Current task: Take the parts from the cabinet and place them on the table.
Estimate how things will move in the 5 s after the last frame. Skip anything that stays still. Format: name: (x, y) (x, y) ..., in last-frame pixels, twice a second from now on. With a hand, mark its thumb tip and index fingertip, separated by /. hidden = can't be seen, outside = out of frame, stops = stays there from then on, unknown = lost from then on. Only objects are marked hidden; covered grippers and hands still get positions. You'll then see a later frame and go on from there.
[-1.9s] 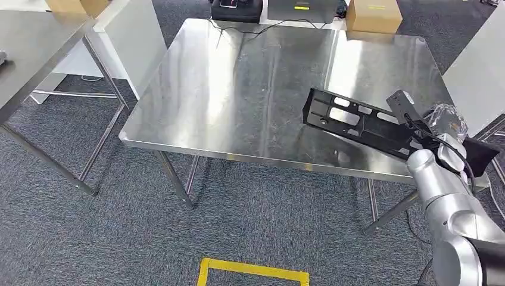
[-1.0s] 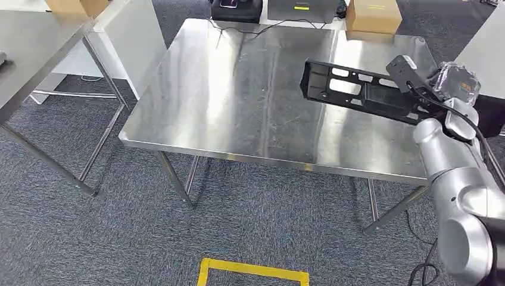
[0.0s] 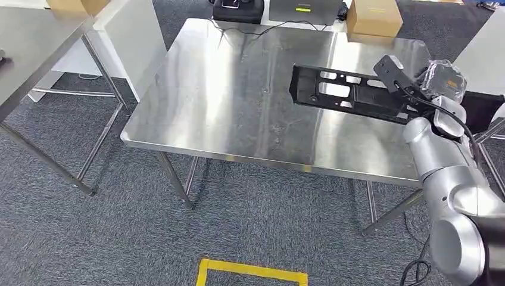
black plastic slotted panel: (392, 98) (390, 98) (388, 98) (388, 97) (387, 99) (387, 102) (380, 105) (371, 117) (358, 130) stops
right robot hand: (412, 95)/(419, 75) (410, 94)/(417, 74) (409, 94)/(415, 74) (408, 93)/(415, 72) (407, 95)/(413, 75) (408, 98)/(414, 78) (400, 101)/(407, 82) (391, 114)/(398, 96) (380, 130)/(388, 112) stops

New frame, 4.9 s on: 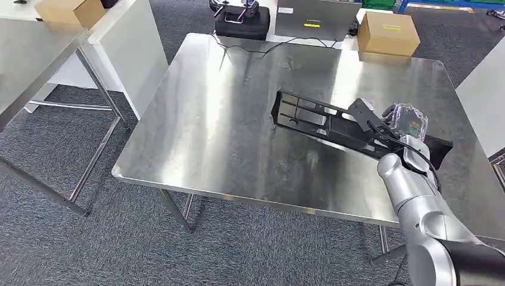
black plastic slotted panel: (357, 130) (357, 130) (352, 129) (346, 127) (333, 110) (331, 102) (338, 105) (345, 109) stops
right robot hand: (378, 130)/(387, 113) (379, 129)/(391, 108) (378, 128)/(393, 102) (377, 128)/(395, 97) (374, 127)/(391, 98) (370, 122)/(382, 96) (367, 114)/(372, 89) (364, 107)/(363, 82) (374, 97)/(387, 60) (381, 90)/(404, 44) (373, 95)/(392, 53)

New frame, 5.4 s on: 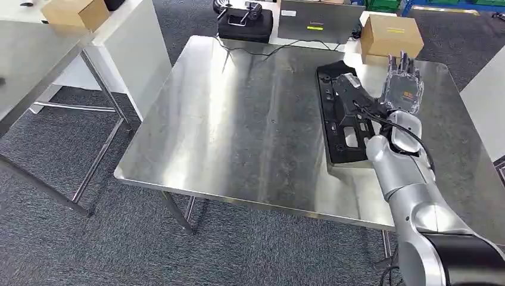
black plastic slotted panel: (348, 111) (346, 108) (344, 105) (336, 96) (350, 92) (338, 81) (349, 76) (345, 67) (351, 61) (340, 52) (344, 49)
right robot hand: (374, 98)/(391, 56) (373, 95)/(390, 54) (371, 92)/(388, 51) (365, 92)/(380, 52) (361, 97)/(372, 61) (345, 101)/(355, 64) (348, 150)/(369, 107) (355, 201)/(385, 171) (369, 273)/(388, 259) outside outside

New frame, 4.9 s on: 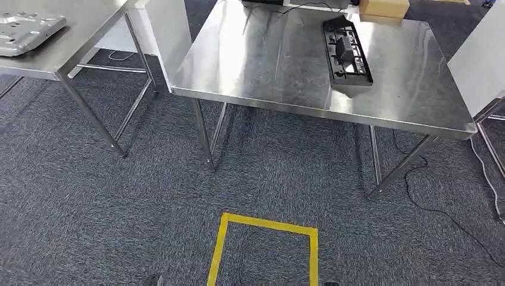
black plastic slotted panel: (347, 51) (331, 40) (333, 33) (332, 26) (329, 19) (335, 16) (368, 23) (422, 36) (449, 41) hidden hidden
robot's left hand: (176, 275) (180, 270) (180, 269) (180, 269) (181, 265) (179, 266) (181, 270) (181, 275) (185, 283) stops

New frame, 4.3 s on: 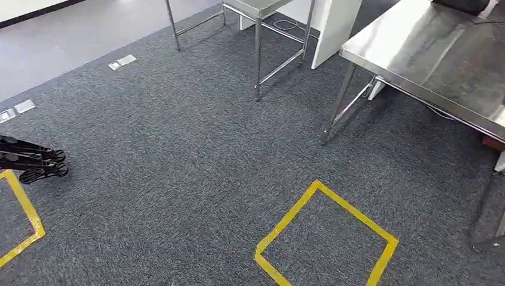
robot's left hand: (187, 283) (187, 283) (189, 279) (190, 279) (191, 278) (190, 279) (192, 275) (192, 275) (193, 273) stops

